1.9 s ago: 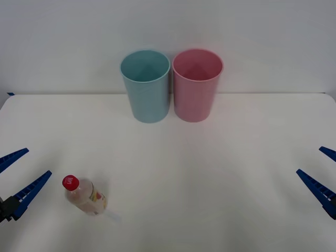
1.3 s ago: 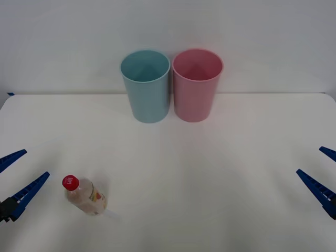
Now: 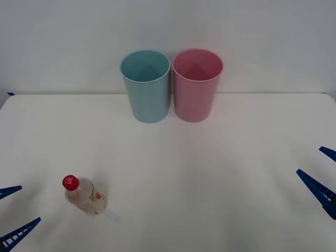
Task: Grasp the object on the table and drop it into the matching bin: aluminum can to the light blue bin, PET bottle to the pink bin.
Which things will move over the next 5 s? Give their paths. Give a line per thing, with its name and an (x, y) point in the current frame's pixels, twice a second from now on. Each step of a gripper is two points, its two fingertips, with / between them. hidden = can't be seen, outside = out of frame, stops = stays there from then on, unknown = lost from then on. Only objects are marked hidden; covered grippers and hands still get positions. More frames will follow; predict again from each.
PET bottle with red cap: (87, 196) (87, 196) (87, 196) (87, 196) (87, 196) (86, 196) (85, 195) (83, 193) (79, 184) (73, 162) (64, 136)
robot's left gripper: (37, 218)/(20, 189) (50, 227)/(34, 197) (64, 224)/(47, 196) (81, 220)/(64, 193) (94, 214)/(76, 188) (106, 207)/(87, 182) (106, 203)/(90, 183) (96, 192)/(92, 188) (90, 182)/(86, 178) (86, 159)/(82, 156) (79, 131)/(74, 128)

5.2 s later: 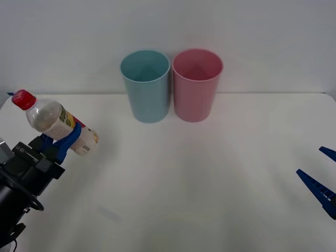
PET bottle with red cap: (59, 125) (72, 97) (98, 61) (131, 31) (165, 15) (190, 11) (203, 12) (203, 24) (199, 75) (200, 88) (200, 88)
robot's left gripper: (74, 121)/(69, 118) (85, 94)/(80, 92) (109, 58)/(104, 56) (143, 24)/(139, 23) (177, 10)/(172, 8) (200, 9)/(194, 6) (214, 16)/(208, 14) (218, 19)/(199, 10) (219, 20)/(188, 7) (206, 18)/(176, 6) (178, 34)/(153, 19)

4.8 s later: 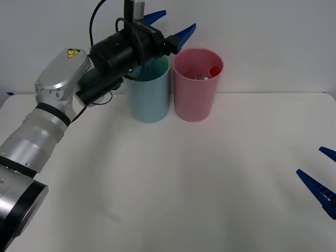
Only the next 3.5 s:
robot's left gripper: (192, 25)/(166, 12) (154, 47)/(131, 30) (110, 75)/(89, 53) (63, 110)/(39, 85) (26, 138)/(2, 111) (5, 165)/outside outside outside

